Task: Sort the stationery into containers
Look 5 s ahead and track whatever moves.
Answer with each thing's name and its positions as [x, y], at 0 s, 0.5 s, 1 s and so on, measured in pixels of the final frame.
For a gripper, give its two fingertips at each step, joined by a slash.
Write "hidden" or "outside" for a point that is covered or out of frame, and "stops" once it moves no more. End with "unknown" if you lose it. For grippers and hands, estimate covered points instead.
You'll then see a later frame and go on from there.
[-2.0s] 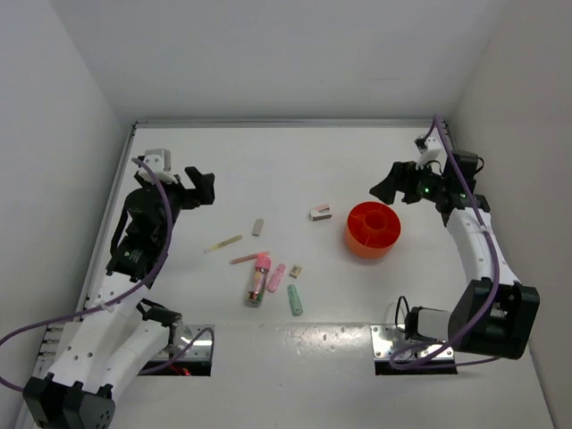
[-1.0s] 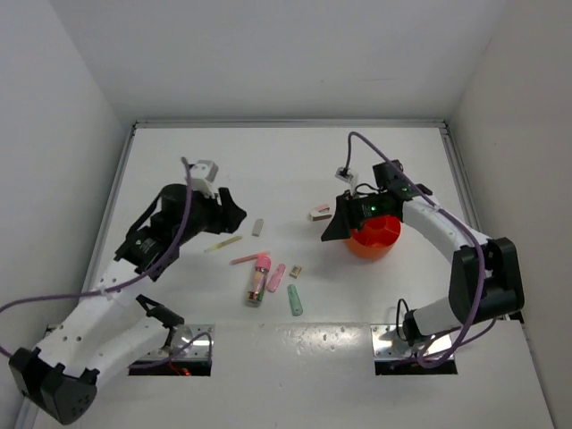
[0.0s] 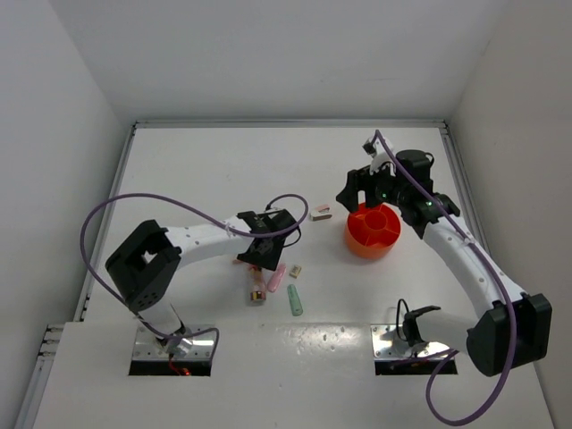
clear marker tube with pink cap: [257, 279] [259, 276] [262, 271] [320, 206] [359, 197] [382, 198] [380, 204] [379, 209] [377, 218] [379, 233] [377, 233]
robot's left gripper: [249, 259]/[266, 265] [249, 264]/[265, 269] [257, 257]/[271, 262] [317, 182]/[331, 185] [360, 177]/[372, 180] [379, 182]/[390, 186] [377, 185]/[389, 190] [376, 191]/[387, 197] [373, 201]/[385, 209] [374, 207]/[390, 219] [363, 178]/[363, 178]
robot's right gripper: [338, 196]/[358, 186] [340, 194]/[362, 184] [340, 193]/[365, 183] [395, 170]/[397, 169] [427, 163]/[427, 164] [430, 163]/[430, 163] [429, 164]/[430, 164] [427, 165]/[431, 166] [427, 164]/[432, 165] [426, 164]/[432, 165] [416, 165]/[433, 166]

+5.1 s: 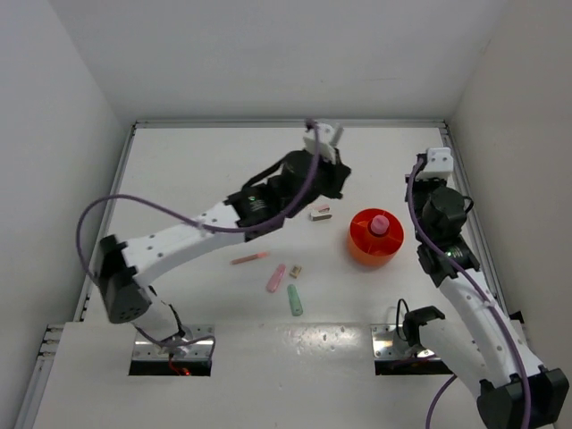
grey rectangular eraser: hidden [257, 227] [257, 227] [257, 227] hidden [357, 217] [362, 232] [361, 242] hidden hidden hidden
robot's left gripper: [347, 167]/[347, 167] [250, 210]/[261, 212] [250, 225]/[263, 227] [256, 227]/[261, 228] [334, 205]/[338, 207] [354, 220]/[359, 221] [358, 231]/[363, 232] [357, 234]/[366, 234] [348, 224]/[348, 224] [286, 265]/[303, 269] [289, 267]/[304, 271]
robot's right gripper: [416, 167]/[416, 167] [358, 194]/[369, 186] [356, 198]/[368, 188] [357, 197]/[370, 187] [368, 189]/[372, 186] [379, 180]/[385, 177] [381, 179]/[387, 176] [381, 180]/[387, 177] [380, 180]/[389, 176] [357, 201]/[376, 188] [355, 203]/[373, 189]

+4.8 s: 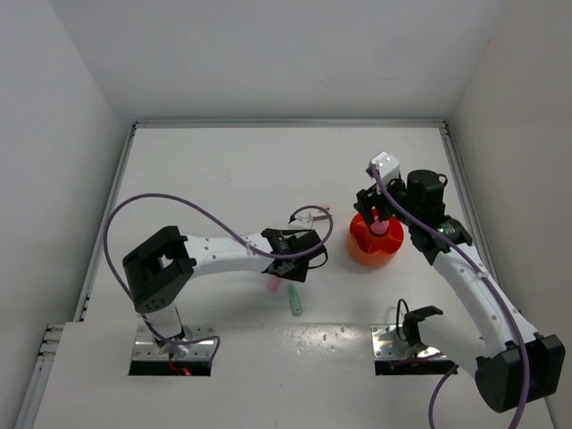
small tan eraser: hidden [295, 271] [295, 271] hidden hidden [364, 235] [362, 247] stops
robot's left gripper: [282, 269]/[298, 273] [292, 266]/[307, 270] [295, 267]/[302, 269] [313, 255]/[319, 256] [354, 222]/[360, 221] [362, 228]/[367, 227] [359, 229]/[370, 228] [312, 210]/[323, 209] [208, 221]/[240, 218] [197, 226]/[230, 224] [196, 224]/[230, 223]
robot's right gripper: [355, 203]/[373, 189] [355, 203]/[374, 189] [357, 201]/[375, 187] [369, 191]/[369, 191] [379, 182]/[379, 182] [382, 180]/[382, 180] [382, 180]/[382, 180] [370, 182]/[372, 181] [319, 225]/[316, 208] [320, 222]/[314, 206] [318, 211]/[316, 206]

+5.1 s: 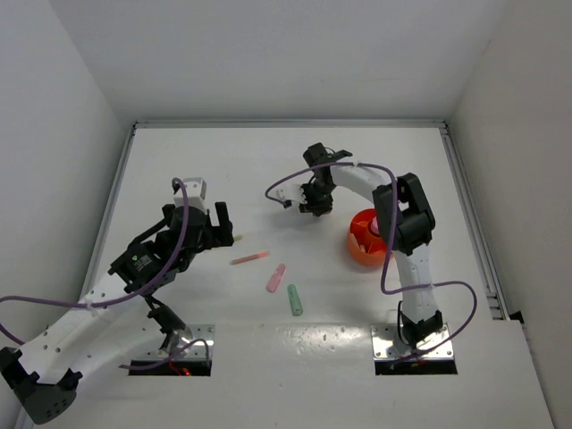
pink and white mini stapler: [320, 211] hidden [379, 228] [382, 249] [376, 244] [379, 244] [377, 245] [377, 243] [377, 244] hidden hidden
robot's left gripper: [197, 224]/[230, 223] [196, 223]/[229, 222] [199, 224]/[231, 224] [200, 225]/[233, 225] [200, 224]/[233, 224] [201, 224]/[234, 224] [201, 224]/[234, 224] [201, 224]/[234, 225] [201, 224]/[234, 225] [202, 224]/[234, 226] [226, 226]/[228, 227]
robot's right gripper: [318, 213]/[315, 206] [328, 170]/[329, 161] [388, 208]/[392, 199] [378, 252]/[380, 243] [372, 245]/[376, 237] [375, 246]/[379, 239] [373, 247]/[378, 240] [374, 245]/[378, 238] [373, 247]/[378, 238] [373, 248]/[380, 236] [363, 225]/[364, 224]

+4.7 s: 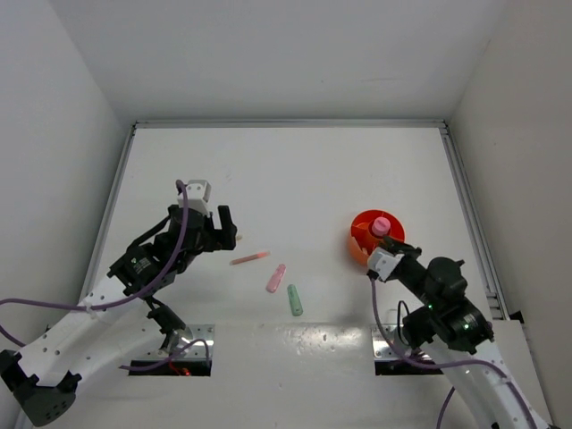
robot's left gripper: [203, 225]/[234, 226] [220, 228]/[247, 234] [224, 235]/[231, 236] [150, 225]/[178, 211] [122, 229]/[130, 221] [117, 233]/[125, 224] [117, 232]/[126, 223] [157, 215]/[171, 208] [173, 214]/[187, 210] stops
robot's right gripper: [377, 239]/[379, 236] [341, 229]/[349, 214] [315, 230]/[318, 218] [263, 263]/[262, 246] [243, 259]/[242, 243] [245, 266]/[243, 254] [255, 252]/[255, 251] [339, 147]/[341, 146] [406, 174]/[407, 174] [394, 193]/[396, 193] [396, 199]/[397, 199]

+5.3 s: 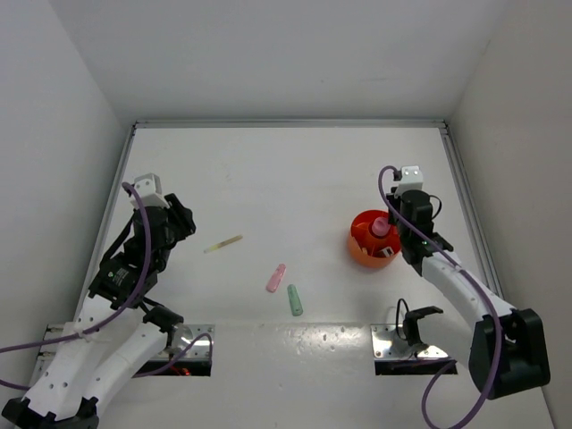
yellow highlighter pen: [223, 243] [223, 243] [223, 243] [223, 243] [223, 243] [223, 243] hidden hidden [239, 260] hidden hidden
robot's left gripper: [175, 214]/[190, 209] [175, 214]/[190, 209] [182, 213]/[185, 211] [142, 226]/[172, 208] [129, 231]/[156, 210] [131, 231]/[158, 210] [131, 231]/[157, 211] [131, 231]/[157, 211] [130, 231]/[157, 211] [129, 231]/[155, 211] [135, 226]/[162, 208]
robot's right gripper: [395, 202]/[396, 202] [389, 211]/[399, 210] [381, 183]/[381, 182] [262, 239]/[260, 219] [222, 243]/[220, 232] [220, 244]/[218, 235] [223, 253]/[220, 245] [233, 263]/[230, 258] [237, 262]/[237, 261] [288, 157]/[289, 157] [391, 161]/[391, 161]

